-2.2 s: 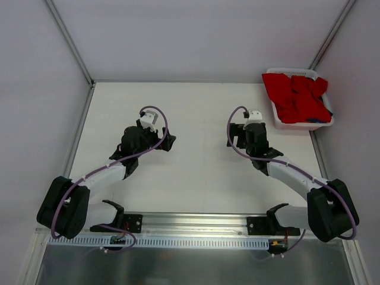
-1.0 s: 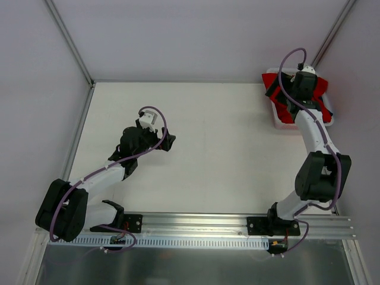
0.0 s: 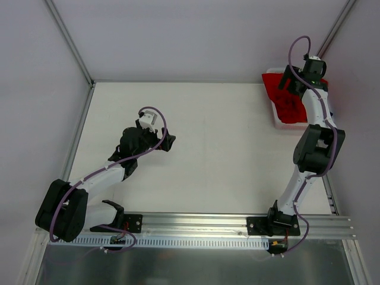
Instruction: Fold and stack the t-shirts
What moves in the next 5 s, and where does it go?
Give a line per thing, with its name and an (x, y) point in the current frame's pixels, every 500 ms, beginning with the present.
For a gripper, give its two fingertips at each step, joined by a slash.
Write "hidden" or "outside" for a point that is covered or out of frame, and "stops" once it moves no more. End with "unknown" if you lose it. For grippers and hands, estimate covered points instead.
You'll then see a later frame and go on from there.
red t-shirt: (296, 98) (296, 98) (296, 98) (296, 98) (296, 97) (278, 84) (245, 113) (243, 155) (250, 171) stops
robot's left gripper: (158, 130)/(174, 136) (158, 130)/(174, 136) (158, 130)/(175, 136) (158, 131)/(175, 137) (158, 131)/(175, 137) (159, 131)/(175, 137) (159, 131)/(175, 137) (159, 131)/(175, 137) (159, 131)/(175, 137) (165, 135)/(180, 139) (183, 158)/(196, 161)
robot's right gripper: (281, 86)/(299, 92) (288, 91)/(305, 93) (286, 97)/(298, 99) (290, 100)/(290, 100) (288, 93)/(289, 93) (272, 60)/(272, 60) (269, 63)/(269, 63) (226, 90)/(247, 81) (214, 108)/(235, 101) (213, 132)/(232, 127) (229, 112)/(250, 111)

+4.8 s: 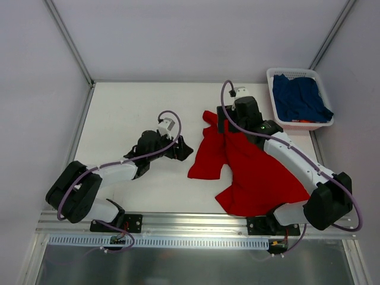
red t-shirt: (250, 171) (250, 171) (250, 171) (249, 170) (242, 166) (234, 161) (229, 155) stops
robot's left gripper: (179, 144)/(192, 149) (181, 163)/(195, 165) (196, 168)/(199, 168) (187, 160)/(187, 160) (169, 122)/(169, 122) (179, 101)/(179, 101) (177, 90)/(191, 88) (171, 124)/(188, 122) (177, 155)/(194, 153) (178, 176)/(194, 174) (192, 187)/(205, 185)
robot's right gripper: (219, 124)/(239, 121) (230, 107)/(251, 107) (231, 105)/(252, 106) (232, 107)/(253, 108) (231, 112)/(251, 113) (234, 113)/(254, 114) (233, 115)/(253, 116) (233, 117)/(252, 117) (231, 118)/(250, 119) (230, 116)/(250, 117) (231, 114)/(251, 115)

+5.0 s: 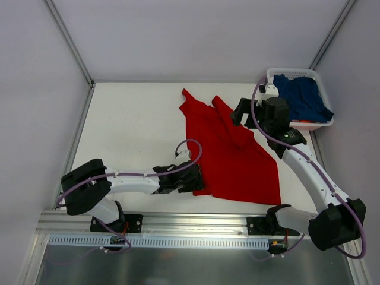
red t-shirt: (229, 155) (228, 156) (225, 156) (207, 149) (184, 140) (171, 134) (164, 129) (160, 126) stops
robot's left gripper: (193, 187)/(204, 186) (197, 191)/(197, 191) (175, 177)/(175, 177) (150, 151)/(150, 151) (129, 125)/(129, 125) (122, 110)/(122, 110) (117, 91)/(117, 91) (116, 110)/(129, 99) (134, 117)/(150, 107) (138, 138)/(154, 129) (137, 141)/(153, 132)
robot's right gripper: (231, 114)/(251, 115) (232, 114)/(251, 115) (233, 114)/(252, 115) (236, 113)/(255, 115) (237, 114)/(256, 117) (239, 116)/(258, 118) (237, 118)/(255, 120) (231, 120)/(248, 123) (203, 139)/(214, 137) (182, 138)/(190, 136) (180, 141)/(188, 138)

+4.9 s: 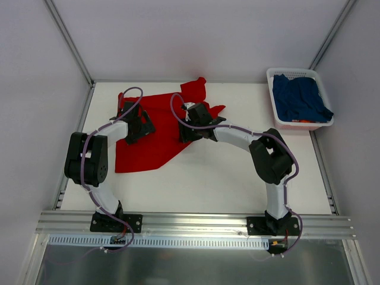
red t-shirt: (160, 126) (160, 126) (160, 127) (163, 128) (172, 131) (173, 132) (174, 132) (174, 132) stops
robot's right gripper: (180, 140)/(187, 138) (182, 145)/(188, 143) (187, 146)/(187, 146) (201, 143)/(201, 143) (220, 156)/(220, 156) (229, 167)/(229, 167) (209, 160)/(215, 159) (197, 161)/(202, 159) (192, 166)/(198, 164) (194, 165)/(194, 165) (210, 165)/(210, 165)

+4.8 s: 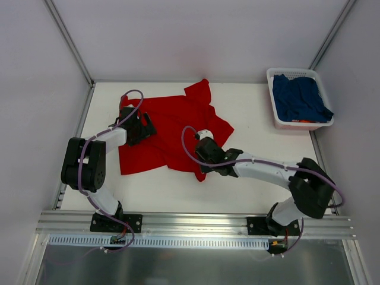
red t-shirt: (175, 133) (178, 135) (182, 137) (185, 140) (185, 140) (185, 140) (185, 140) (186, 140) (188, 146) (192, 154) (193, 156)
robot's left gripper: (140, 141)/(156, 132) (140, 141)/(156, 132) (140, 141)/(156, 132) (140, 141)/(156, 132) (140, 142)/(156, 133) (139, 143)/(155, 135) (138, 136)/(155, 129) (139, 137)/(156, 130) (139, 138)/(156, 131) (139, 138)/(156, 131) (143, 118)/(160, 112)
robot's right gripper: (202, 165)/(202, 165) (226, 172)/(226, 172) (240, 182)/(240, 182) (239, 179)/(250, 179) (224, 161)/(237, 160) (209, 153)/(220, 150) (198, 133)/(209, 129) (199, 134)/(210, 131) (209, 149)/(221, 147) (216, 161)/(229, 160) (209, 126)/(223, 123)

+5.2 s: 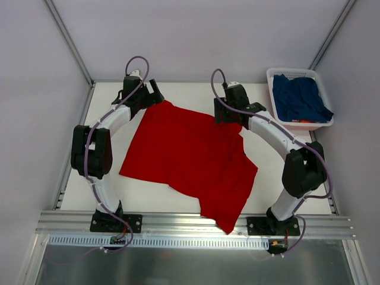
robot's left gripper: (148, 104)/(163, 98) (146, 95)/(162, 90) (138, 96)/(155, 92) (146, 97)/(161, 93) (143, 108)/(159, 103) (143, 100)/(159, 95) (147, 101)/(161, 96) (152, 99)/(161, 96) (157, 98)/(157, 98) stops
robot's right gripper: (217, 119)/(231, 117) (224, 118)/(237, 118) (224, 124)/(237, 124) (224, 123)/(237, 124) (230, 128)/(243, 130) (233, 130)/(247, 132) (232, 130)/(246, 132) (232, 130)/(246, 132) (239, 121)/(251, 125) (242, 109)/(251, 113) (242, 103)/(248, 108)

